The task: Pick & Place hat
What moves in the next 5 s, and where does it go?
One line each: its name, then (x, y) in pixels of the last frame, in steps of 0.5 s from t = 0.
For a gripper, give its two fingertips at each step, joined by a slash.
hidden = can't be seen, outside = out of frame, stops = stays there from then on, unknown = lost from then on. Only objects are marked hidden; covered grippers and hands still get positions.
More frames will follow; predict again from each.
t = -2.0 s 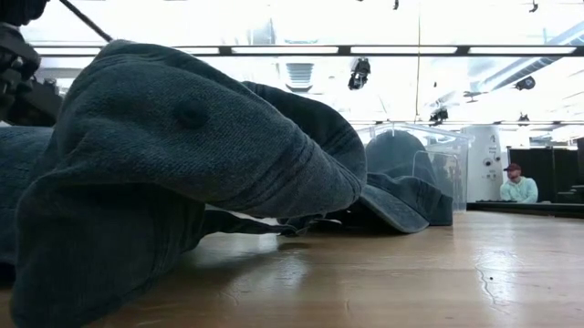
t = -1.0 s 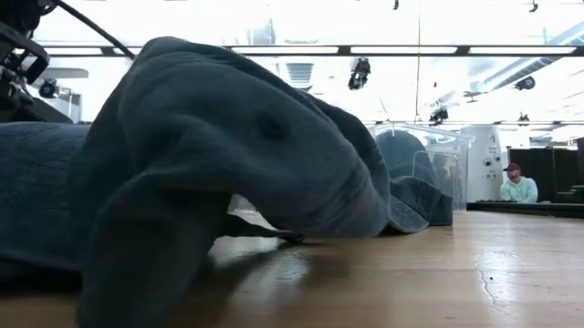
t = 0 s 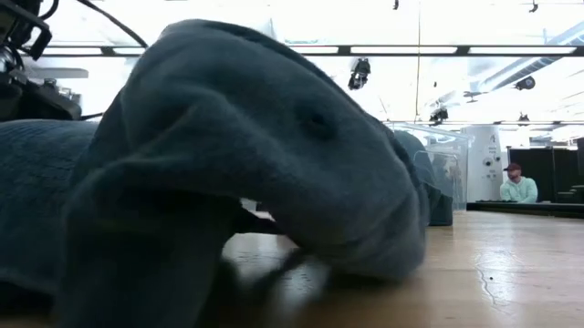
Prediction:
olive green cap: hidden (41, 132) (110, 68) (195, 36) (214, 31) (194, 49) (196, 75) (202, 84) (211, 89) (215, 96) (211, 77)
faded blue denim cap: (214, 166) (219, 178) (205, 168) (216, 165) (212, 174) stops
robot's left gripper: outside (6, 48)/(6, 47) outside outside outside outside (166, 14)/(166, 14) (174, 29)/(174, 29) (182, 20)/(182, 20) (193, 41)/(193, 41) (177, 8)/(177, 8)

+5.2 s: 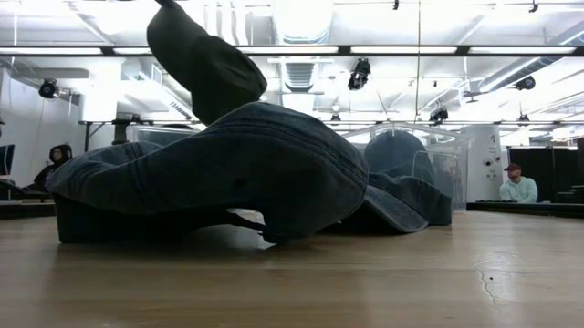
olive green cap: (208, 67) (207, 78) (196, 91) (182, 106) (160, 128) (146, 141) (149, 144) (149, 149) stops
clear plastic bin: (193, 169) (193, 169) (193, 169) (190, 169) (173, 169) (160, 169) stops
robot's left gripper: outside (170, 11)/(170, 11) (167, 21)/(167, 21) (159, 49)/(159, 49) (142, 75)/(142, 75) (137, 88)/(137, 88) (144, 93)/(144, 93) (148, 106)/(148, 106) (150, 109)/(150, 109) (155, 110)/(158, 109) (162, 102)/(169, 105)

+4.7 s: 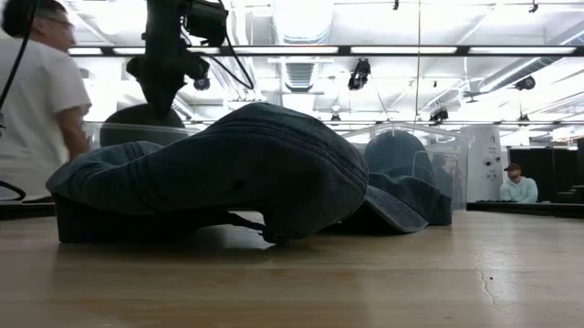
robot's left gripper: (159, 112)/(164, 112) (165, 98)/(172, 100) (178, 54)/(186, 54) outside outside outside outside outside outside stops
robot's right gripper: outside outside outside outside outside (416, 43)/(425, 59) (384, 22)/(393, 84) (353, 119)/(355, 123) (352, 150)/(348, 142) (376, 179)/(368, 163) (350, 186)/(351, 171)

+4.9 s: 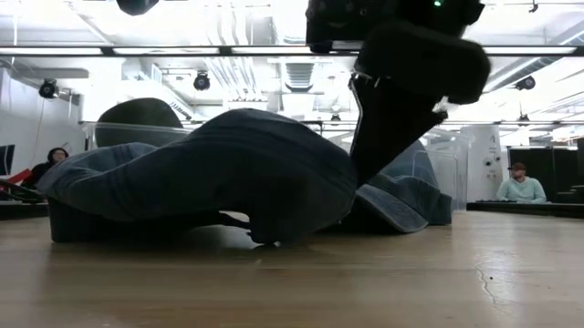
faded blue denim cap: (203, 179) (203, 182) (203, 183) (195, 181) (170, 179) (149, 190) (137, 197) stops
dark blue denim cap: (370, 200) (366, 200) (363, 200) (350, 194) (332, 164) (320, 113) (311, 76) (307, 62) (302, 47) (288, 34) (261, 25)
robot's right gripper: (352, 184)/(352, 169) (350, 204)/(353, 184) (339, 202)/(347, 182) (334, 184)/(337, 179) (354, 118)/(354, 118) (363, 12)/(363, 12) outside outside outside outside outside

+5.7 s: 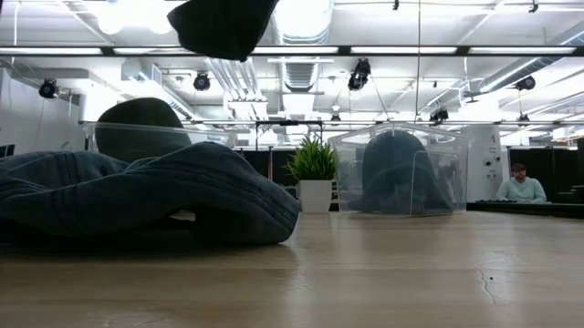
dark blue denim cap: (224, 11) (219, 8) (215, 4) (210, 2) (205, 1) (208, 14) (215, 17) (199, 15) (182, 15) (177, 16) (176, 17)

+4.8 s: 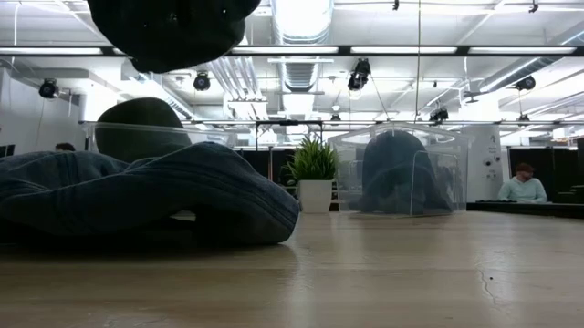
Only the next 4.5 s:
dark blue denim cap: (173, 16) (181, 19) (228, 35) (299, 38) (364, 43) (379, 67) (399, 92) (397, 119) (396, 143) (394, 167)
robot's right gripper: outside outside outside outside outside (403, 16)/(403, 16) (428, 43)/(428, 43) (426, 68)/(426, 68) (418, 103)/(418, 103) (404, 133)/(404, 133)

